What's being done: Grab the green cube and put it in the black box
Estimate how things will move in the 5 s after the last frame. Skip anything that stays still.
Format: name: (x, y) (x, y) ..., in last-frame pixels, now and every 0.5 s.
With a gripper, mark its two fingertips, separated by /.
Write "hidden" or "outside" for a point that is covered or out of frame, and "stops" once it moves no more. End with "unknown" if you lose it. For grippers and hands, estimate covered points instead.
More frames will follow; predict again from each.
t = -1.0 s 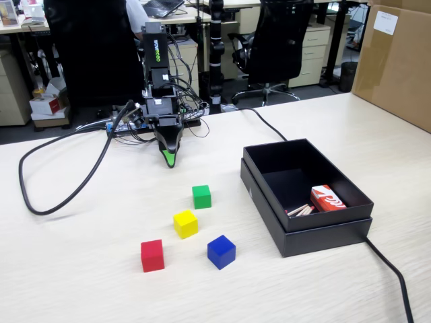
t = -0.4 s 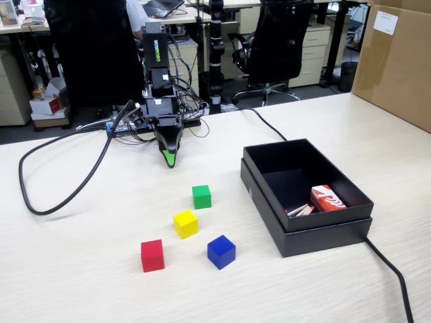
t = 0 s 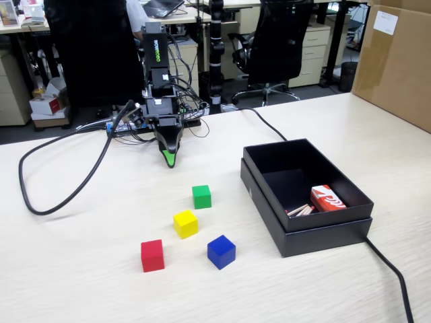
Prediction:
green cube: (201, 196) (201, 196) (201, 196) (201, 196) (201, 196) (201, 196) (201, 196) (202, 196) (227, 167) (272, 138) (281, 164)
black robot gripper: (171, 166)/(172, 152) (171, 166)/(172, 152) (172, 166)/(173, 152) (174, 165)/(176, 153) (186, 161)/(190, 158) (199, 175)/(202, 178) (197, 190)/(200, 200) (201, 193)/(204, 205) (225, 168)/(232, 174) (267, 143)/(281, 142) (277, 167)/(291, 169)

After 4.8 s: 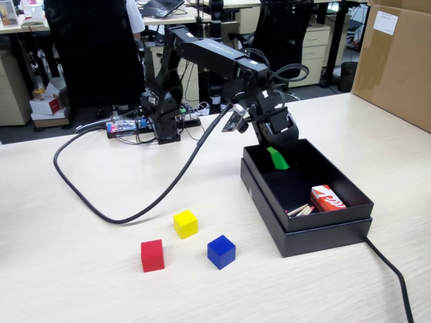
green cube: (283, 159) (279, 172) (282, 181) (284, 185) stops
black robot gripper: (279, 162)/(293, 164) (275, 174)/(288, 176) (267, 144)/(285, 133) (222, 137)/(233, 122) (185, 155)/(188, 141) (178, 167)/(179, 149) stops

